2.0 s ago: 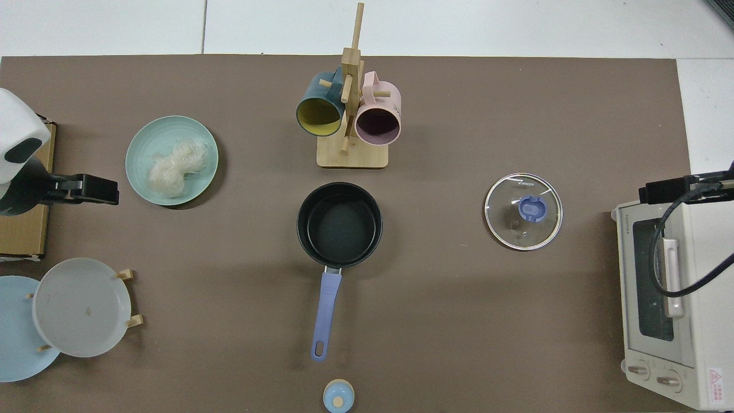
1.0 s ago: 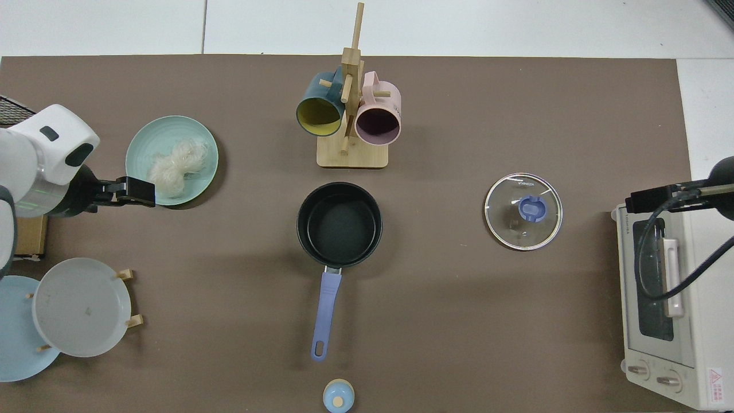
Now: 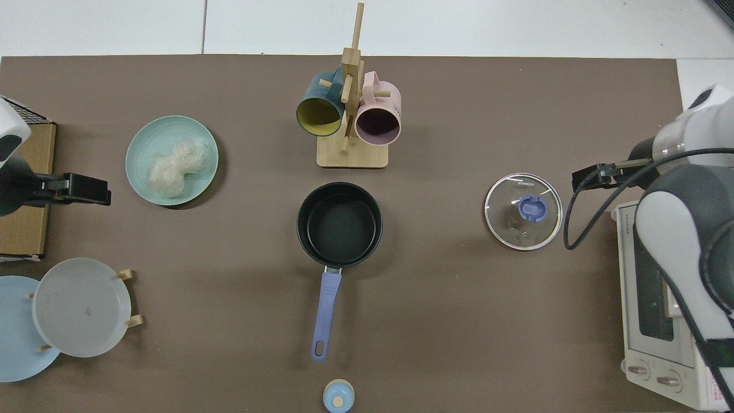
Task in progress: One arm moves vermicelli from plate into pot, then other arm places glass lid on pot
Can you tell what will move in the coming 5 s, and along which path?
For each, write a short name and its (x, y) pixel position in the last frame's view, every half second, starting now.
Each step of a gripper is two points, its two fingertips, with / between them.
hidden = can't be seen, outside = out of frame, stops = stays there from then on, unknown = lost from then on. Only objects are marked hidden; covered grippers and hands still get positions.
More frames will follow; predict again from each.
white vermicelli bundle: (175, 168) (175, 168) (175, 168) (176, 167) (178, 166) (182, 168) (190, 172) (229, 179) (279, 200) (322, 225) (340, 239)
glass lid with blue knob: (523, 211) (523, 211) (523, 211) (523, 211) (522, 211) (521, 212) (524, 207) (549, 189) (578, 188) (597, 199) (594, 203)
robot's left gripper: (106, 199)/(45, 201) (109, 170)/(52, 174) (138, 145)/(92, 161) (160, 140)/(136, 178) (172, 140)/(167, 180) (176, 155)/(172, 186) (179, 161)/(175, 171) (201, 151)/(195, 160) (287, 181)/(279, 188) (330, 212)/(321, 218) (345, 221)/(337, 227)
robot's right gripper: (630, 182)/(578, 187) (581, 180)/(536, 185) (559, 191)/(518, 196) (544, 201)/(504, 206) (545, 207)/(506, 211) (536, 212)/(514, 215) (537, 205)/(518, 207) (560, 178)/(539, 182) (600, 187)/(575, 191) (612, 199)/(587, 204) (611, 201)/(586, 206)

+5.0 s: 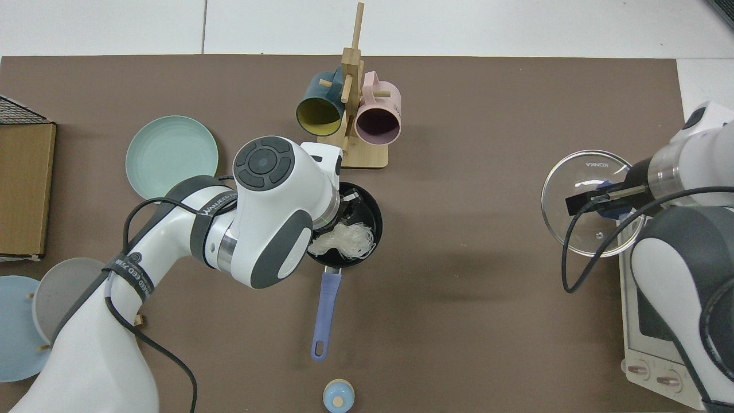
glass lid with blue knob: (594, 203) (593, 204) (584, 205) (522, 206) (446, 218) (388, 228) (347, 230) (338, 226) stops
robot's left gripper: (345, 221)/(337, 227) (354, 223)/(340, 232) (344, 192)/(306, 218) (268, 162)/(221, 183) (141, 171)/(82, 176) (102, 178)/(43, 180) (115, 179)/(55, 179) (124, 180)/(64, 179) stops
robot's right gripper: (611, 201)/(586, 206) (610, 202)/(585, 207) (599, 204)/(575, 208) (534, 199)/(509, 202) (458, 219)/(434, 219) (400, 233)/(377, 231) (362, 230)/(340, 226) (351, 225)/(331, 220) (356, 225)/(336, 220) (354, 226)/(334, 221) (351, 228)/(331, 224)

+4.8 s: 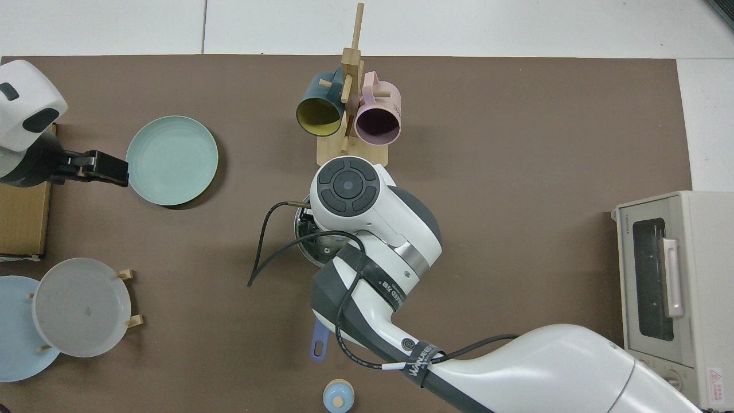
robot's right gripper: (351, 228)/(331, 224) (350, 229)/(330, 225) (347, 230)/(327, 226) (355, 230)/(335, 226) (352, 225)/(332, 221) (362, 222)/(327, 215) (368, 211)/(320, 201) (479, 159)/(424, 155) (616, 141)/(558, 143) (688, 165)/(622, 164) outside/(674, 197)

